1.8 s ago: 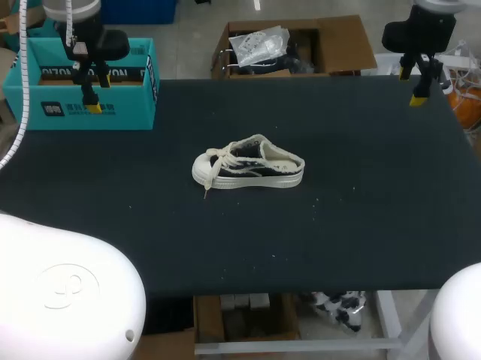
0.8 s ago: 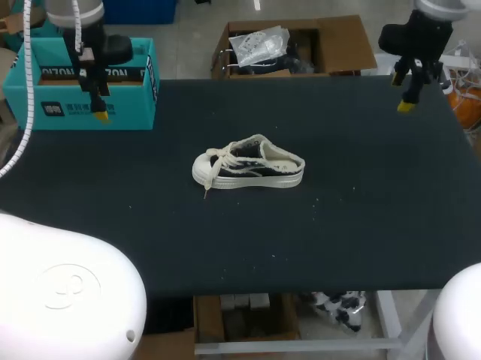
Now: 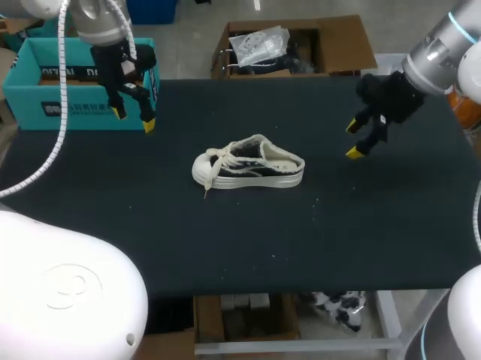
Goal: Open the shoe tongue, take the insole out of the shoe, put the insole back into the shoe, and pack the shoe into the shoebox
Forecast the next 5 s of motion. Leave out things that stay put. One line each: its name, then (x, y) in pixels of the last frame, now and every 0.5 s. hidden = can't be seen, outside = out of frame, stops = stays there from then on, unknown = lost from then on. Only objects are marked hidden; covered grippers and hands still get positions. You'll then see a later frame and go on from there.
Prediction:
robot's left gripper: (135, 118) (144, 117) (178, 124) (203, 132) (215, 136) (221, 138) (245, 140) (257, 146) (246, 139) (211, 140) (202, 147)
robot's right gripper: (354, 139) (353, 141) (323, 155) (303, 168) (294, 172) (287, 172) stops

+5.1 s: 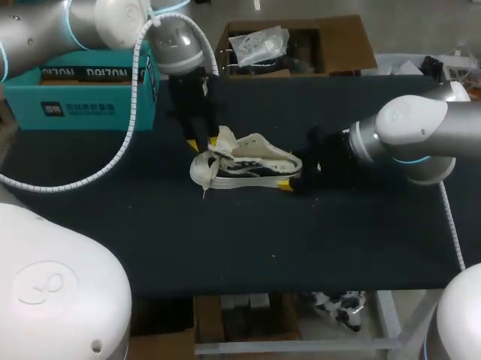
robot's left gripper: (204, 142) (217, 131) (220, 131) (242, 136) (244, 146) (245, 157) (250, 168) (251, 175) (251, 173) (249, 170) (250, 163)

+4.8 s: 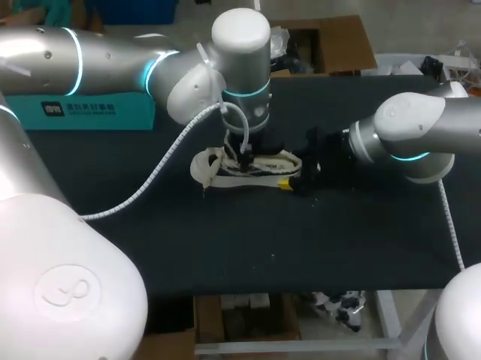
blue and white insole: (249, 166) (249, 165) (250, 164) (250, 163) (250, 162) (250, 162) (250, 162) (250, 162) (251, 162) (254, 159) (260, 158)
robot's left gripper: (249, 166) (250, 161) (255, 160) (258, 151) (256, 141) (257, 148) (259, 149) (260, 155) (263, 157) (266, 149) (266, 149)

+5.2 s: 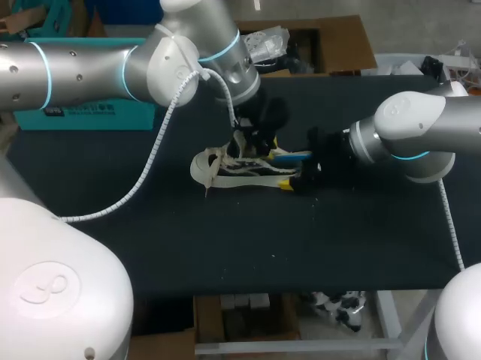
blue and white insole: (262, 158) (262, 158) (263, 157) (263, 157) (267, 150) (281, 136) (275, 120) (252, 104) (233, 92) (204, 91) (171, 92)
robot's left gripper: (272, 149) (281, 151) (282, 155) (287, 148) (281, 139) (282, 122) (305, 107) (272, 84) (224, 73) (196, 72) (149, 75)
robot's right gripper: (287, 172) (287, 172) (287, 172) (287, 172) (287, 172) (288, 170) (309, 164) (319, 142) (309, 126) (296, 121) (277, 124)

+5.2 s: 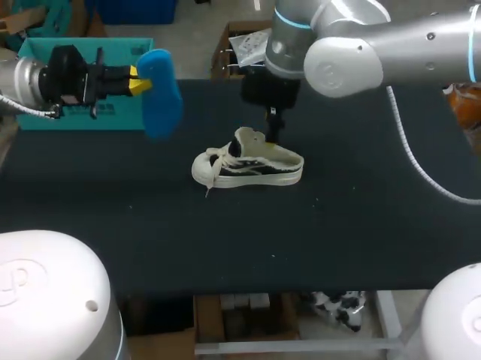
black and white canvas shoe: (247, 162) (247, 162) (247, 162) (254, 165) (262, 168) (262, 172) (270, 174) stops
blue and white insole: (160, 94) (151, 98) (143, 102) (162, 85) (180, 68) (185, 55) (183, 56) (195, 65) (198, 79) (203, 103) (215, 114)
robot's left gripper: (143, 78) (130, 83) (125, 86) (138, 78) (162, 52) (169, 35) (163, 40) (175, 47) (174, 58) (181, 87) (195, 93)
robot's right gripper: (271, 129) (263, 133) (260, 138) (264, 142) (272, 148) (275, 156) (286, 157) (297, 158) (302, 161) (323, 172) (324, 174)

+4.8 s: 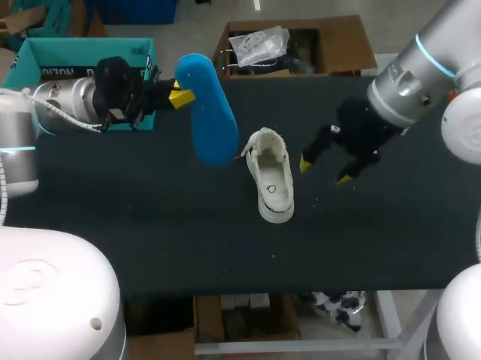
blue and white insole: (210, 110) (222, 120) (233, 127) (238, 126) (238, 126) (242, 127) (257, 131) (271, 136) (284, 145) (290, 154) (291, 162)
robot's left gripper: (186, 89) (206, 95) (214, 103) (219, 102) (219, 102) (223, 103) (250, 111) (262, 117) (250, 116) (223, 114) (225, 109)
robot's right gripper: (325, 172) (324, 175) (325, 176) (325, 179) (313, 171) (310, 170) (296, 163) (290, 161) (295, 171) (301, 178) (300, 179)

